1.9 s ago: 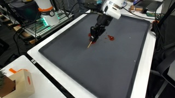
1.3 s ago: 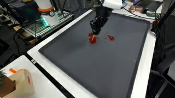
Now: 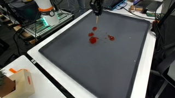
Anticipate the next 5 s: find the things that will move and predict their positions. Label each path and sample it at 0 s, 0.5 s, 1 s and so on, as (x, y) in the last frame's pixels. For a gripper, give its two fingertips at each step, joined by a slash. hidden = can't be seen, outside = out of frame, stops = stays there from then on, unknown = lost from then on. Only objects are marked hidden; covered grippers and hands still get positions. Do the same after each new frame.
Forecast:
wooden stick: (97, 19) (96, 16) (95, 16) (95, 16) (95, 17) (91, 23) (91, 27) (92, 32) (92, 34) (92, 36) (92, 38)
gripper: (97, 16)/(98, 14) (96, 13)/(97, 12) (95, 12)/(96, 11) (95, 12)/(96, 11) (95, 13)/(96, 11) (91, 20)/(92, 19) (92, 24)/(92, 23) (93, 30)/(93, 28) (94, 34)/(94, 33) (93, 36)/(93, 34) (93, 37)/(93, 36)

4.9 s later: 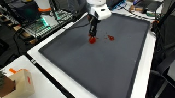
wooden stick: (92, 38) (93, 38) (93, 38) (93, 34) (94, 30) (94, 25) (92, 19) (93, 18) (96, 18) (97, 23) hidden
gripper: (93, 37)/(93, 36) (93, 37)/(93, 36) (93, 36)/(94, 35) (94, 35)/(94, 33) (95, 30)/(95, 29) (94, 21)/(94, 20) (92, 14)/(93, 13) (92, 13)/(92, 12) (96, 14)/(97, 13) (97, 21)/(97, 19) (96, 25)/(96, 23)

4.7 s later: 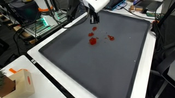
wooden stick: (97, 25) hidden hidden hidden hidden hidden hidden (93, 35) (92, 33) (90, 36) (87, 38)
gripper: (96, 23)/(96, 22) (96, 26)/(96, 25) (96, 28)/(97, 27) (96, 29)/(96, 27) (96, 30)/(96, 28) (97, 31)/(97, 29) (98, 33)/(99, 32) (95, 32)/(96, 30) (91, 30)/(92, 29) (90, 31)/(91, 30) (88, 34)/(90, 34)

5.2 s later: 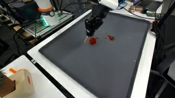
wooden stick: (86, 39) (87, 41) (87, 43) (89, 45) (89, 45) (90, 45) (91, 43) (93, 39) (94, 36) (96, 28) (96, 24)
gripper: (88, 36)/(89, 35) (88, 38)/(90, 38) (90, 40)/(91, 40) (91, 41)/(92, 41) (92, 42)/(93, 42) (92, 42)/(93, 42) (93, 42)/(94, 42) (93, 39)/(94, 39) (95, 34)/(96, 33) (97, 25)/(97, 24) (97, 20)/(97, 19)

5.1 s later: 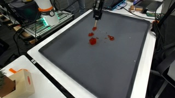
wooden stick: (96, 23) (97, 24) (98, 24) (107, 28) (110, 31) (111, 33) (112, 34) (113, 35) (113, 36) (113, 36) (114, 35)
gripper: (96, 20)/(97, 19) (96, 20)/(97, 18) (98, 20)/(98, 19) (109, 24)/(109, 23) (112, 29)/(111, 28) (112, 30)/(112, 29) (114, 32)/(113, 31) (115, 33)/(114, 32) (115, 34)/(114, 33) (114, 34)/(114, 33) (115, 33)/(115, 32)

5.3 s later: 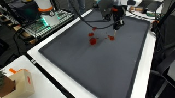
wooden stick: (115, 32) (115, 24) (113, 19) (112, 18) (112, 18) (117, 16) (120, 19) (121, 22) (120, 24) (119, 27) (119, 30)
gripper: (116, 30)/(116, 29) (116, 21)/(116, 20) (113, 15)/(113, 14) (112, 14)/(112, 13) (112, 14)/(112, 13) (117, 13)/(117, 12) (120, 18)/(120, 17) (120, 21)/(120, 19) (120, 21)/(120, 20) (119, 23)/(119, 22) (119, 25)/(119, 24)

